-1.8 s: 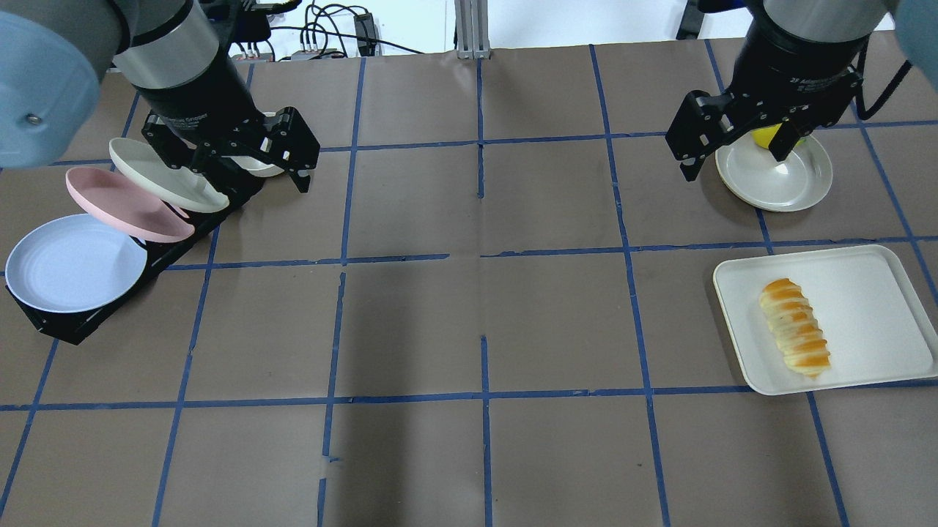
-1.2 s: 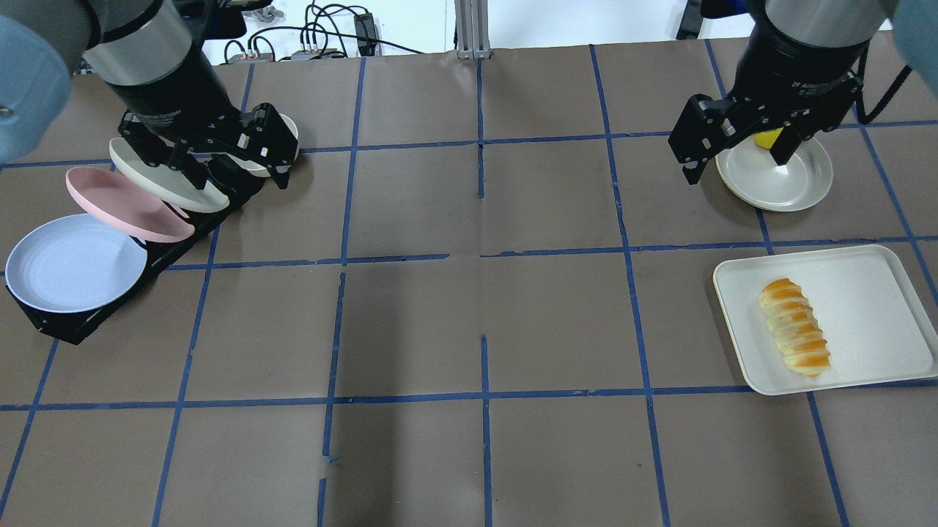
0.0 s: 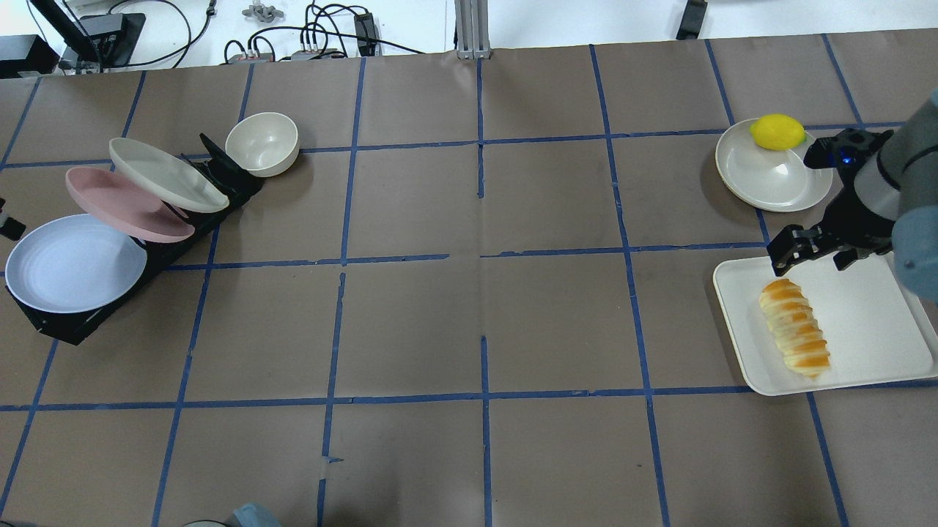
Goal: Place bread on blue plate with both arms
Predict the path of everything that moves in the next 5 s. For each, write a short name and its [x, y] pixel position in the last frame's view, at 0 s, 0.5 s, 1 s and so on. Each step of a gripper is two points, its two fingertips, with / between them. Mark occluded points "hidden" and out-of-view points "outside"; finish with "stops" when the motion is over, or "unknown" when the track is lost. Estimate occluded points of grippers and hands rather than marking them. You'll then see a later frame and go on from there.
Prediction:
blue plate: [76, 263] [76, 263] [76, 263] [76, 263] [83, 269] [83, 269] [63, 271] [57, 285] [77, 296] [176, 294] [319, 286]
golden striped bread: [794, 326] [794, 326] [794, 326] [794, 326] [794, 326] [797, 324] [821, 304] [878, 270] [910, 235] [858, 196] [730, 153]
robot's left gripper: outside/[22, 232] outside outside/[19, 241] [37, 240]/[62, 239] [44, 248]/[63, 248] [51, 249]/[53, 249] [25, 248]/[27, 248] [4, 251]/[6, 251] [16, 272]/[18, 272] [133, 260]/[136, 261] [271, 257]/[275, 257]
robot's right gripper: [779, 267]/[836, 263] [760, 309]/[813, 304] [774, 322]/[824, 315] [772, 327]/[818, 320] [771, 328]/[812, 321] [787, 324]/[798, 322] [812, 303]/[820, 302] [863, 273]/[873, 271] [923, 235]/[934, 233] [844, 196]/[856, 194] [722, 147]/[734, 145]

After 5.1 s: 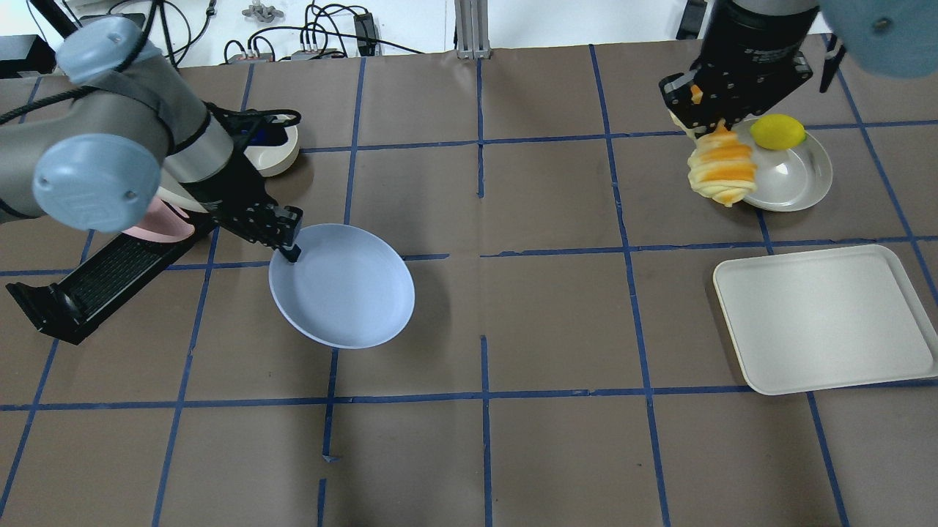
blue plate: [342, 285] [424, 272] [463, 258] [488, 248] stops
golden striped bread: [708, 146] [680, 146] [660, 155] [634, 166] [592, 178] [562, 187] [511, 207] [494, 229] [492, 243] [483, 247] [479, 249]
robot's left gripper: [292, 256]/[295, 257] [374, 250]/[377, 250] [426, 236]/[429, 236] [434, 223]/[444, 222] [368, 201]/[416, 197] [251, 196]/[318, 203] [199, 194]/[272, 199] [223, 189]/[294, 195] [235, 180]/[305, 188] stops
robot's right gripper: [704, 143]/[715, 141] [671, 142]/[682, 140] [665, 150]/[676, 149] [623, 163]/[634, 162] [591, 170]/[601, 169] [557, 176]/[566, 174] [499, 197]/[507, 196] [492, 223]/[498, 222] [492, 240]/[499, 239] [479, 244]/[506, 240] [467, 234]/[518, 227]

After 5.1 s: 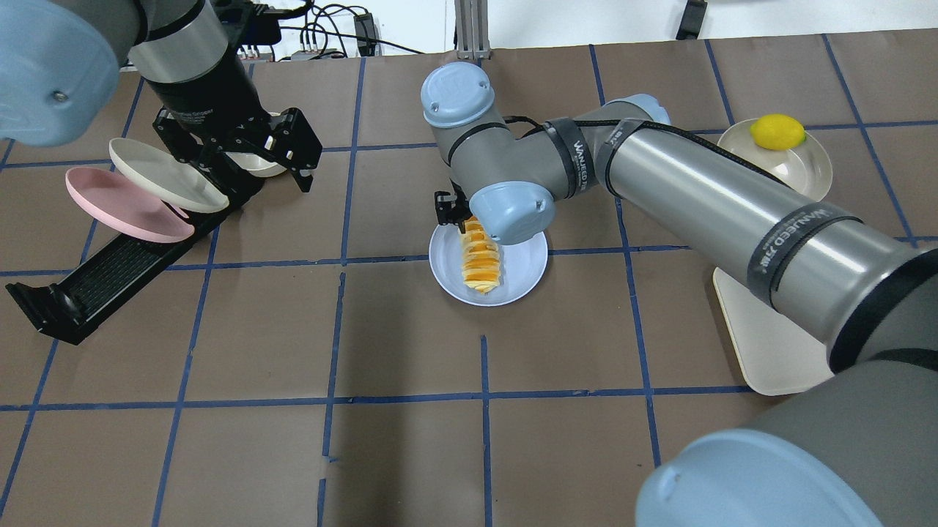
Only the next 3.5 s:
robot's right gripper: [468, 227]/[520, 219] [506, 157]/[565, 150] [634, 90]/[708, 90] [678, 70]/[759, 65] [682, 135]/[769, 133] [680, 156]/[767, 155] stops

